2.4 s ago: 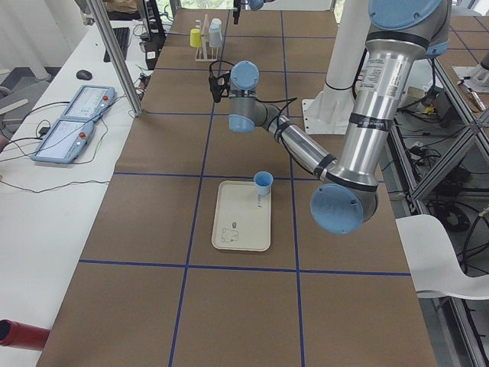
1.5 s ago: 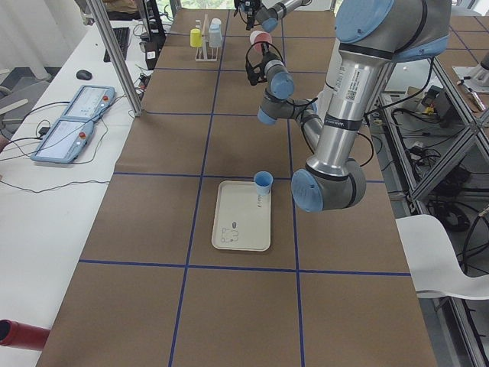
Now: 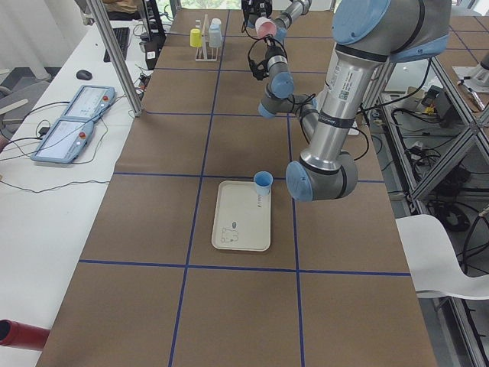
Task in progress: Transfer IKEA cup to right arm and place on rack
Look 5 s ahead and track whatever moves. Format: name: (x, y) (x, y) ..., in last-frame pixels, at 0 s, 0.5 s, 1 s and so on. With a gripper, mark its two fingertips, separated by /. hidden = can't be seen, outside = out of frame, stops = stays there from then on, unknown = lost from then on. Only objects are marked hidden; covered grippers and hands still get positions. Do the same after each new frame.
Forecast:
pink cup: (265, 28) (267, 27) (269, 25) (270, 26) (270, 26) (270, 27) (242, 26) (215, 25) (188, 25) (186, 18) (188, 14)
robot's left gripper: (269, 37)/(269, 37) (274, 35)/(274, 35) (274, 35)/(274, 34) (275, 34)/(275, 34) (274, 34)/(274, 34) (267, 50)/(260, 36) (240, 80)/(232, 60) (214, 112)/(211, 89) (205, 133)/(205, 111) (203, 140)/(204, 118) (204, 142)/(205, 120)
robot's right gripper: (263, 15)/(265, 35) (263, 15)/(265, 35) (265, 15)/(267, 35) (266, 16)/(268, 35) (266, 19)/(267, 34) (264, 19)/(265, 34) (236, 30)/(236, 42) (205, 32)/(205, 35) (186, 25)/(187, 22) (180, 16)/(180, 12) (187, 15)/(187, 10)

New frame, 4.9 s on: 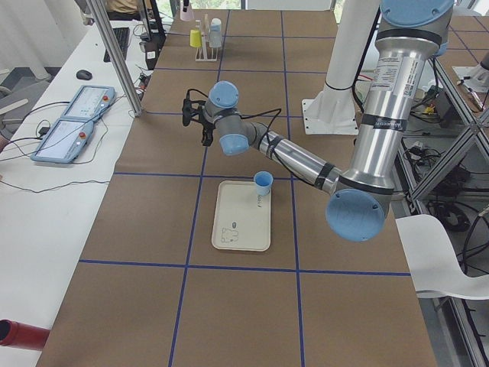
pink cup: (186, 13) (191, 16) (194, 19) (195, 22) (196, 25) (197, 27) (197, 30) stops
robot's left gripper: (204, 141)/(205, 120) (204, 141)/(205, 120) (205, 141)/(206, 120) (205, 141)/(206, 120) (205, 141)/(206, 119) (205, 140)/(206, 118) (206, 143)/(207, 121) (216, 161)/(217, 140) (241, 182)/(241, 163) (257, 194)/(257, 175) (263, 196)/(263, 180)
robot's right gripper: (186, 15)/(185, 10) (190, 17)/(189, 12) (193, 20)/(192, 15) (197, 23)/(196, 18) (198, 27)/(197, 22) (199, 31)/(198, 26) (199, 31)/(197, 25) (196, 29)/(195, 22) (195, 28)/(195, 21) (201, 27)/(201, 22) (211, 26)/(210, 21)

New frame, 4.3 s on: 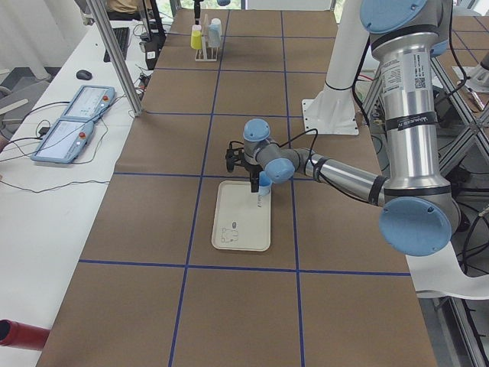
blue cup: (263, 183) (263, 183) (263, 183) (262, 180) (259, 169) (254, 142) (247, 102) (244, 69) (251, 51) (257, 34) (258, 31)
robot's left gripper: (253, 191)/(253, 172) (262, 196)/(261, 178) (265, 195)/(264, 183) (266, 186)/(266, 185) (261, 169)/(261, 168) (251, 130)/(251, 130) (246, 99)/(246, 98) (246, 73)/(246, 73) (258, 48)/(257, 48) (263, 42)/(262, 41) (265, 38)/(265, 38)
robot's right gripper: (198, 28)/(197, 22) (207, 26)/(206, 21) (218, 26)/(217, 22) (223, 29)/(224, 27) (224, 33)/(226, 34) (226, 34)/(229, 40) (242, 38)/(244, 50) (256, 33)/(259, 50) (260, 29)/(263, 47) (262, 21)/(264, 41) (262, 18)/(264, 40)

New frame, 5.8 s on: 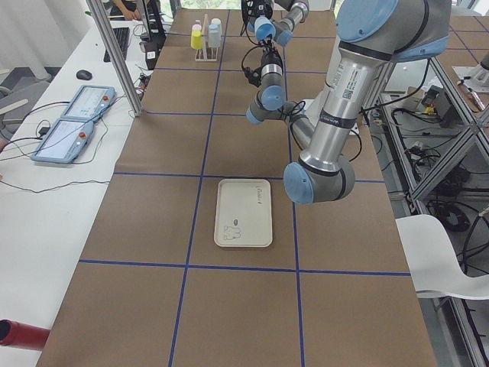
blue cup: (264, 28) (265, 29) (266, 31) (265, 33) (256, 36) (232, 34) (207, 31) (197, 25) (196, 16) (195, 8) (194, 11)
robot's left gripper: (270, 37)/(269, 36) (270, 37)/(270, 36) (273, 41)/(267, 34) (275, 46)/(264, 30) (266, 46)/(254, 30) (246, 56)/(236, 38) (229, 84)/(223, 64) (217, 117)/(214, 95) (205, 141)/(204, 119) (202, 158)/(205, 139) (204, 165)/(207, 147)
robot's right gripper: (261, 17)/(263, 39) (261, 18)/(262, 39) (263, 23)/(263, 39) (264, 24)/(263, 40) (255, 28)/(254, 43) (228, 37)/(226, 48) (205, 32)/(203, 36) (194, 23)/(193, 22) (195, 11)/(193, 7) (196, 9)/(194, 4) (191, 12)/(190, 6)

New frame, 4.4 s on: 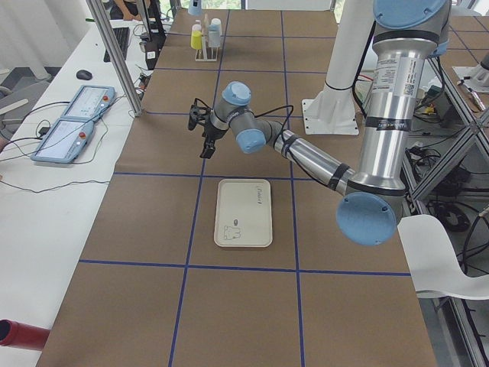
blue cup: (195, 8) (195, 10) (194, 13) (195, 16) (198, 17) (199, 20) (199, 23) stops
robot's left gripper: (202, 156)/(204, 137) (204, 165)/(207, 147) (205, 166)/(208, 147) (205, 165)/(208, 147) (205, 164)/(208, 146) (205, 166)/(208, 147) (205, 179)/(211, 161) (210, 206)/(216, 186) (209, 237)/(216, 213) (206, 254)/(211, 228) (203, 253)/(209, 227)
robot's right gripper: (196, 9)/(195, 4) (191, 11)/(190, 6) (193, 14)/(192, 9) (195, 17)/(195, 12) (197, 20)/(197, 14) (199, 22)/(199, 15) (198, 19)/(198, 12) (205, 9)/(205, 3) (216, 3)/outside (224, 5)/outside (225, 4)/outside

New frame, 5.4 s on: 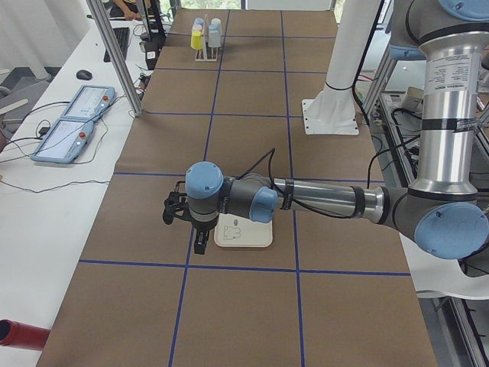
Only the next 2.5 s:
robot's left gripper: (202, 249)/(208, 222) (202, 246)/(208, 220) (201, 236)/(208, 210) (201, 234)/(206, 208) (204, 235)/(210, 210) (207, 240)/(213, 214)
robot's right gripper: (225, 3)/outside (224, 3)/outside (224, 3)/outside (226, 3)/outside (229, 6)/outside (233, 9)/(233, 3)

